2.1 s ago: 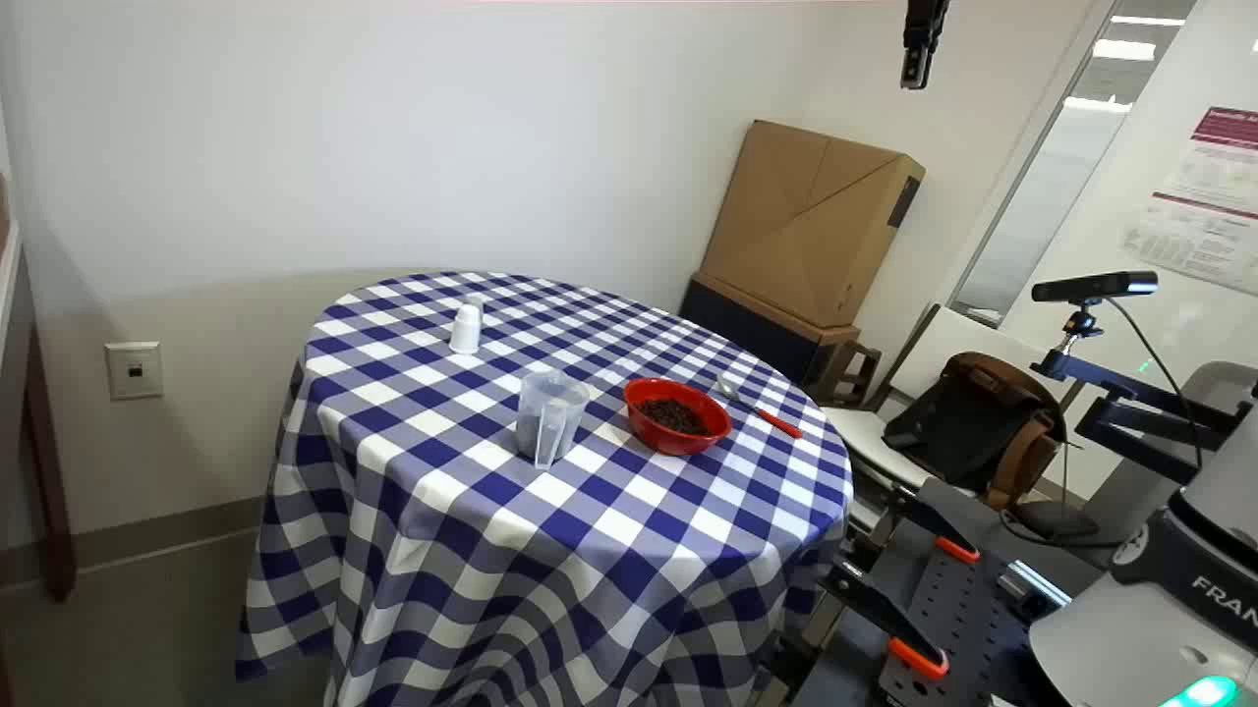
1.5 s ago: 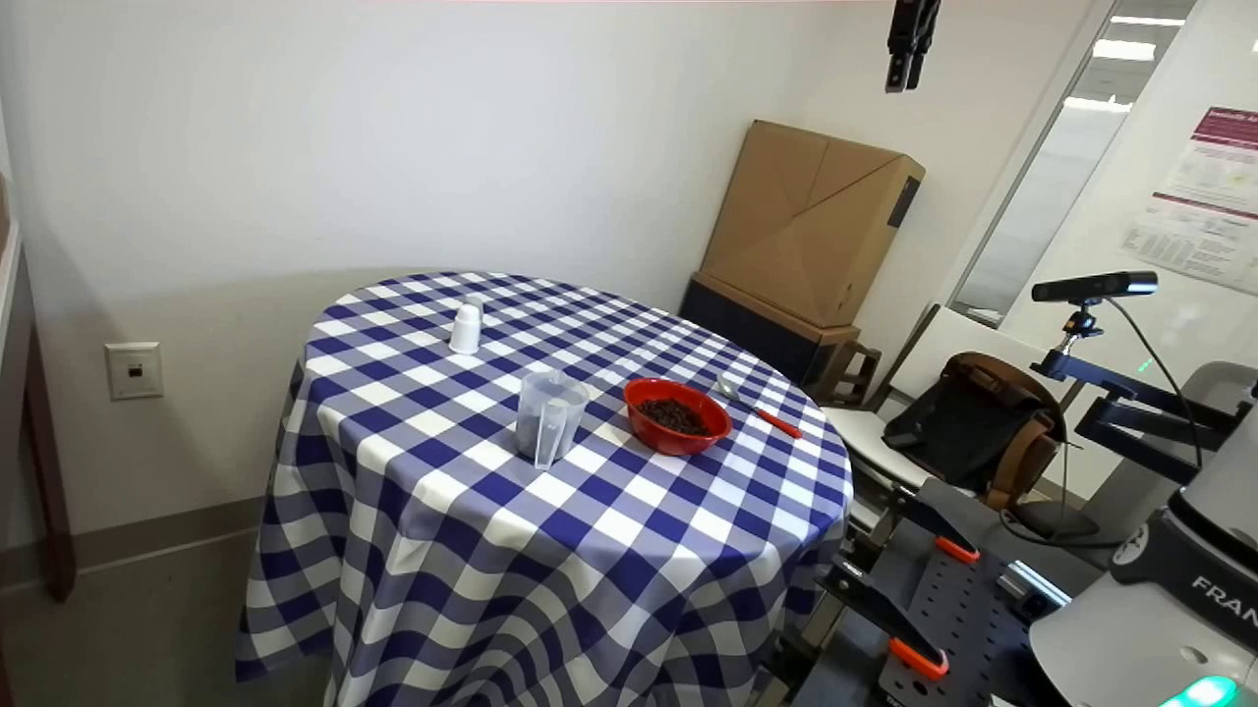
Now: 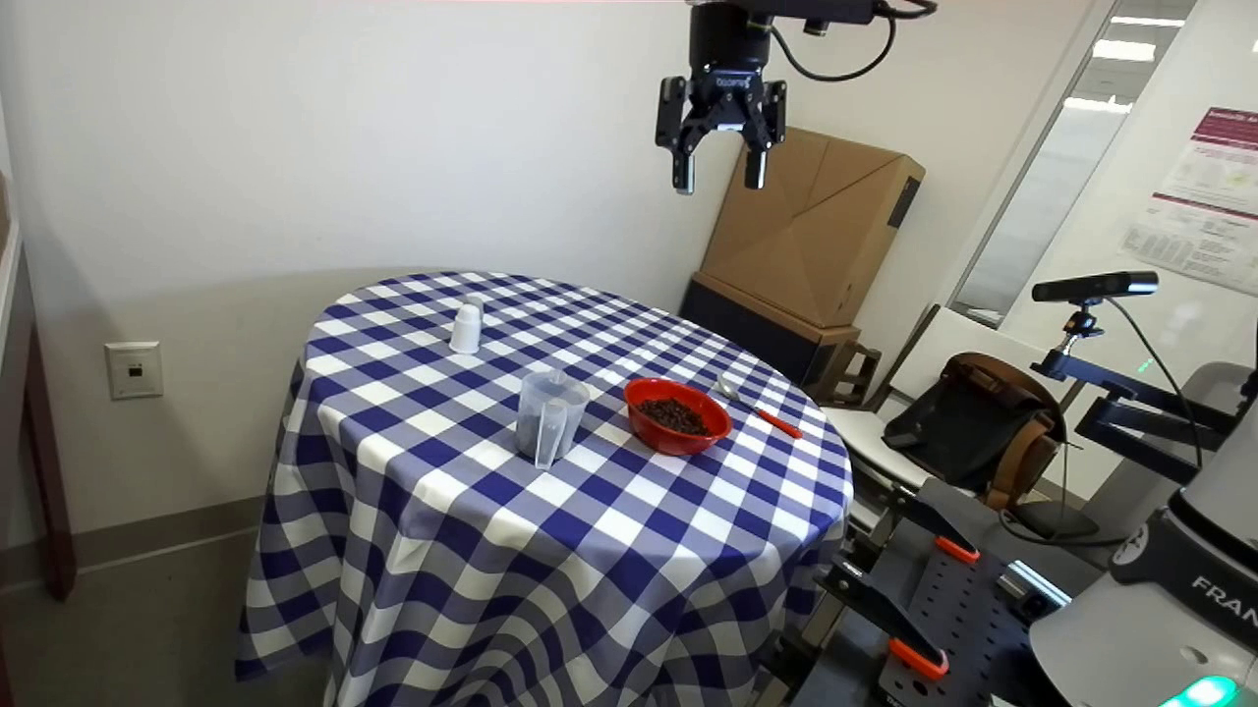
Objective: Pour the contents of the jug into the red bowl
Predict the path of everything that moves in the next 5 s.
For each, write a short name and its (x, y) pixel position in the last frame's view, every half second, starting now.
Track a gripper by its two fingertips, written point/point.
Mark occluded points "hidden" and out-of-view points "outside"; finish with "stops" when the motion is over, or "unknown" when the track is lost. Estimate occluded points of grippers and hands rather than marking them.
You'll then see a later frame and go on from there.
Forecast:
clear plastic measuring jug: (550, 418) (550, 418) (550, 418) (550, 418) (550, 418) (550, 418) (550, 418) (550, 418) (546, 405) (537, 379) (528, 354)
gripper: (750, 187)/(687, 193) (697, 231)/(624, 234) (686, 256)/(610, 260) (677, 263)/(600, 267) (614, 303)/(535, 295) (614, 340)/(538, 332) (612, 377)/(534, 371) (605, 407)/(528, 405) (579, 429)/(525, 429) (557, 432)/(535, 432) (544, 387)/(522, 386)

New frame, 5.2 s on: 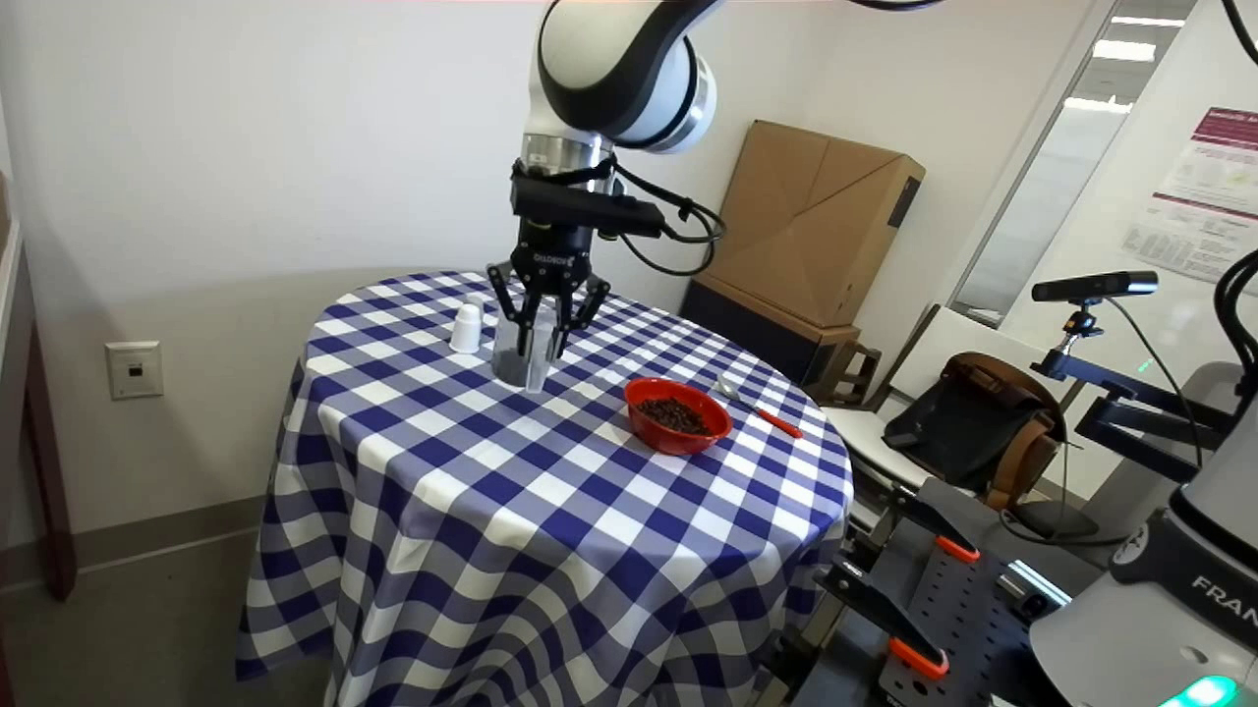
clear plastic measuring jug: (525, 344) (610, 332) (659, 326) (698, 320) (713, 316) (714, 312) (715, 308) hidden hidden (676, 306) (680, 300)
gripper: (550, 360)/(529, 359) (642, 332)/(624, 334) (699, 320)/(686, 326) (742, 300)/(737, 309) (761, 294)/(762, 306) (756, 289)/(761, 302) (738, 275)/(748, 288) (727, 262)/(739, 273) (725, 249)/(739, 259) (722, 240)/(737, 249) (721, 234)/(736, 242)

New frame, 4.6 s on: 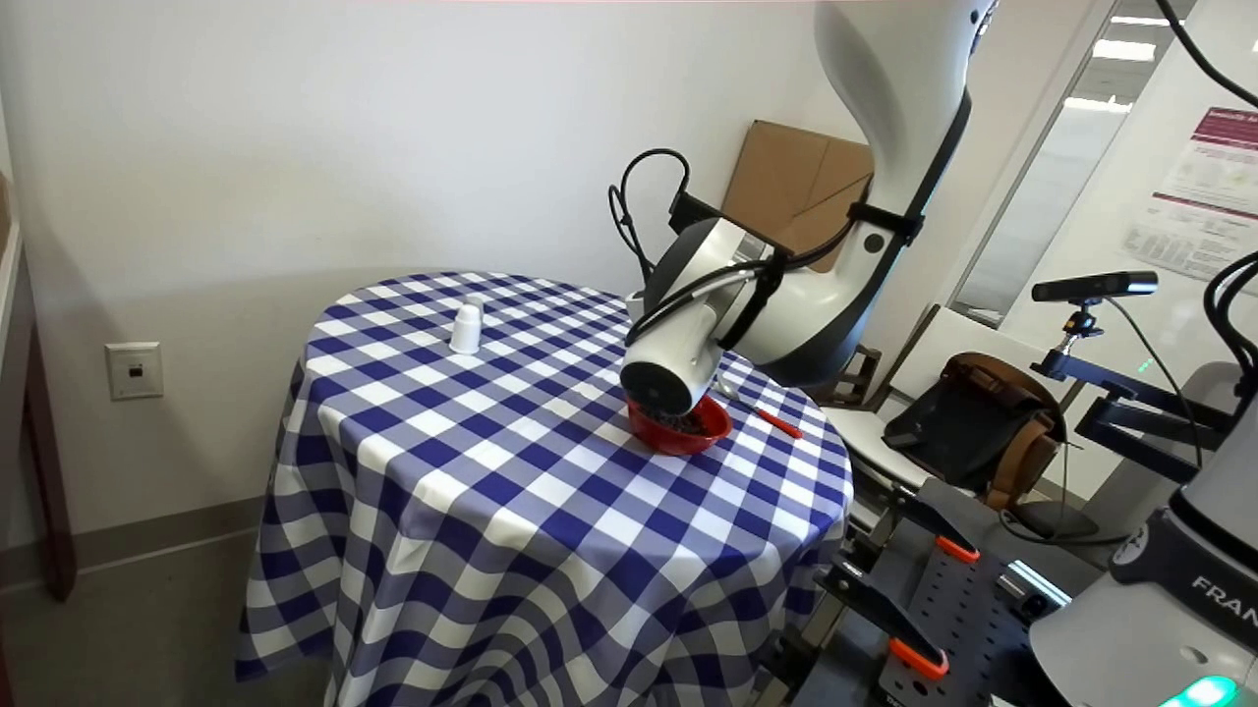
clear plastic measuring jug: (676, 306) (680, 298) (684, 293) (687, 289) (691, 284) (693, 281) (696, 279) (721, 276) (754, 279) (748, 276) (705, 273)
gripper: (722, 239)/(737, 248) (721, 233)/(736, 240) (719, 226)/(735, 233) (719, 220)/(735, 227) (725, 213)/(740, 220) (727, 210)/(743, 217) (731, 207)/(746, 214) (755, 216)/(769, 227) (781, 234)/(792, 248) (772, 243)/(779, 259) (748, 216)/(748, 230)

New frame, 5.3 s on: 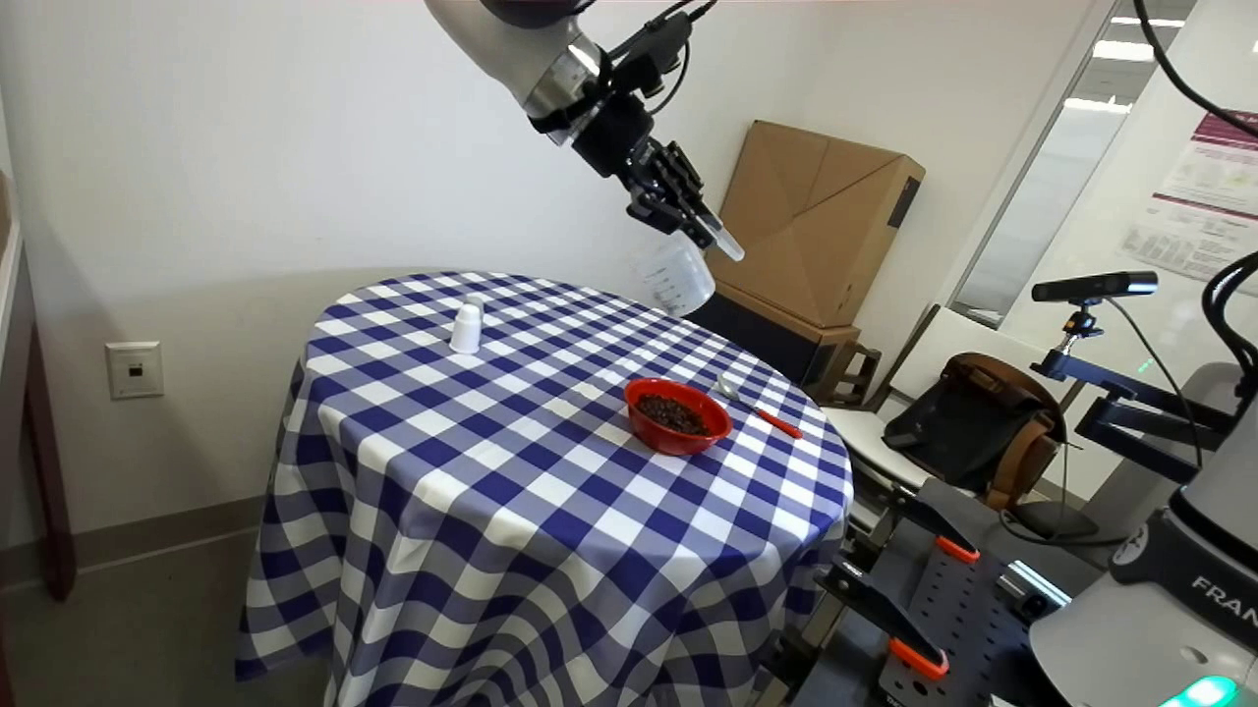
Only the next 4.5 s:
clear plastic measuring jug: (676, 273) (593, 297) (509, 320) (485, 335) (517, 327) (565, 341) (591, 371) (604, 402) (618, 433) (621, 442)
gripper: (717, 232)/(712, 244) (621, 294)/(607, 302) (535, 333)/(517, 336) (511, 347)/(494, 349) (550, 352)/(533, 354) (597, 344)/(579, 346) (651, 408)/(634, 413) (665, 434)/(648, 440) (663, 455)/(637, 462) (676, 428)/(615, 439)

